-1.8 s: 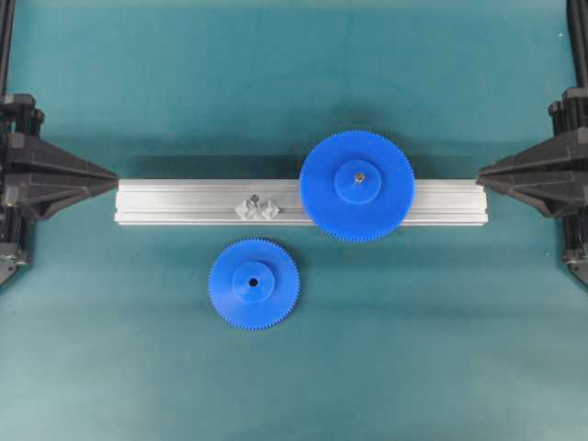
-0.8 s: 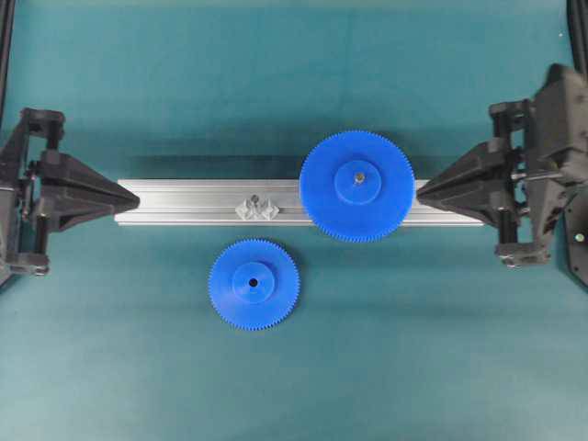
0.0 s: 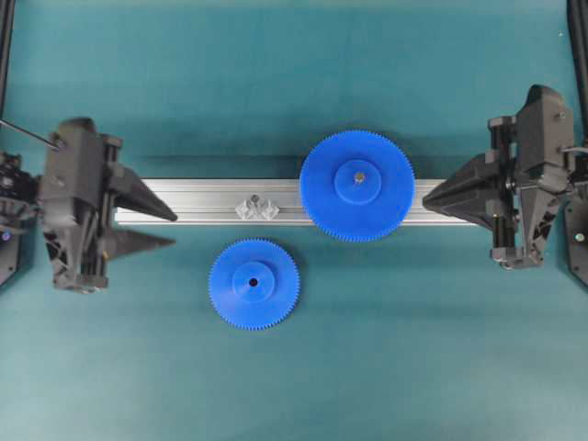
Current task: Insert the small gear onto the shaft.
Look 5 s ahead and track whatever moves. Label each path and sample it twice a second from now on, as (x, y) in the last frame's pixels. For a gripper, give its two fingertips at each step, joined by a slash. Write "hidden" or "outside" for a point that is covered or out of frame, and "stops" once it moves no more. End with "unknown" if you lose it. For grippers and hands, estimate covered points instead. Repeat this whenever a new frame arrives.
robot's left gripper: (185, 215)/(181, 247) (209, 228)/(200, 292) (238, 242)/(232, 302) (255, 250)/(250, 309) (261, 253)/(256, 311) (268, 255)/(263, 313) (271, 256)/(266, 314) (269, 257)/(265, 314) (271, 256)/(267, 313) (258, 262)/(254, 307) (264, 258)/(260, 305)
robot's right gripper: (429, 204)/(430, 191) (437, 199)/(438, 186) (437, 198)/(438, 185) (441, 199)/(441, 186) (446, 201)/(447, 188) (446, 201)/(447, 188) (448, 201)/(449, 189) (453, 202)/(454, 189) stops

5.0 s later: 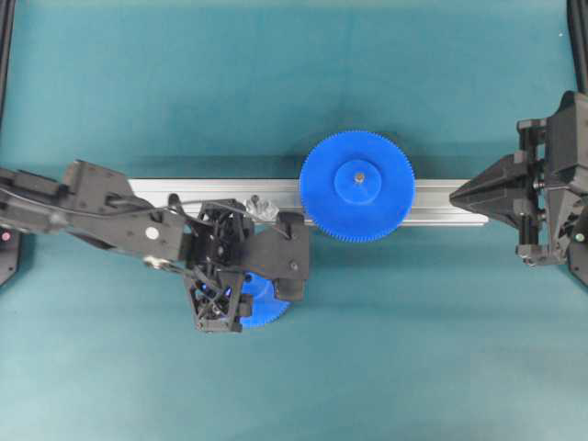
small blue gear: (248, 280) (250, 235) (250, 197) (251, 193) (253, 198) stops
robot's left gripper: (264, 258)/(260, 305) (262, 216)/(262, 267) (262, 162)/(262, 215) (264, 167)/(264, 217) (266, 175)/(267, 223) (272, 174)/(273, 222) (272, 175)/(272, 223) (277, 172)/(273, 226) (278, 171)/(274, 229) (281, 166)/(278, 226) (262, 168)/(259, 227)
robot's right gripper: (457, 201)/(457, 189) (457, 201)/(458, 188) (456, 198)/(456, 186) (455, 197)/(456, 185) (458, 195)/(458, 182) (466, 194)/(467, 181) stops

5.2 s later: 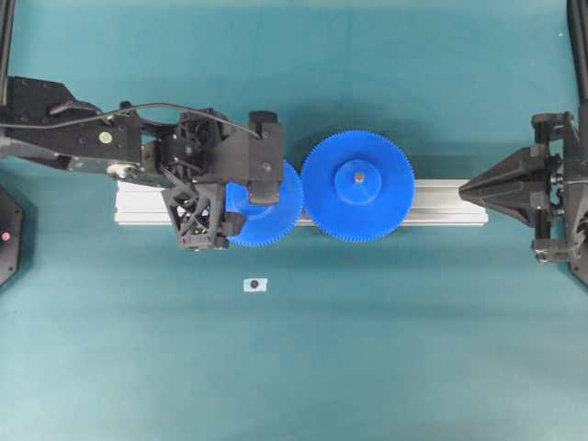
robot's left gripper: (257, 171)/(255, 229) (265, 166)/(265, 226) (280, 172)/(280, 220) (271, 201)/(271, 209) (258, 189)/(258, 198) (237, 173)/(237, 182) (194, 183)/(193, 193) (174, 189)/(173, 199) (169, 195)/(169, 205) (170, 194)/(169, 205) (169, 199)/(168, 209)
robot's right gripper: (466, 195)/(467, 182) (466, 194)/(467, 181) (466, 194)/(467, 181) (466, 193)/(467, 181) (466, 193)/(467, 181) (466, 193)/(467, 180) (469, 191)/(470, 178) (486, 188)/(486, 175) (488, 182)/(488, 169) stops

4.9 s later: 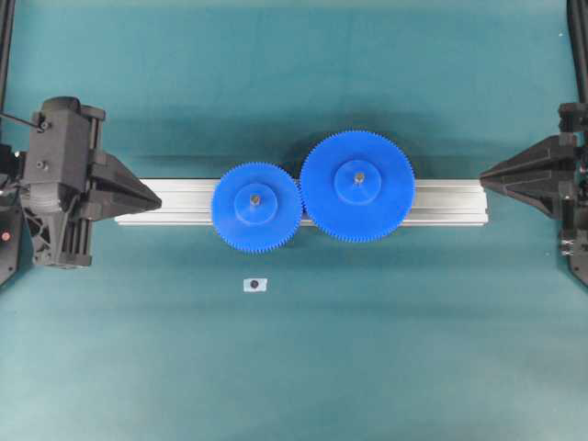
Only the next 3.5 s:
robot's left gripper: (169, 199)/(168, 209) (168, 200)/(166, 210) (166, 201)/(165, 211) (164, 202)/(163, 212) (160, 201)/(159, 210) (151, 190)/(150, 200) stops

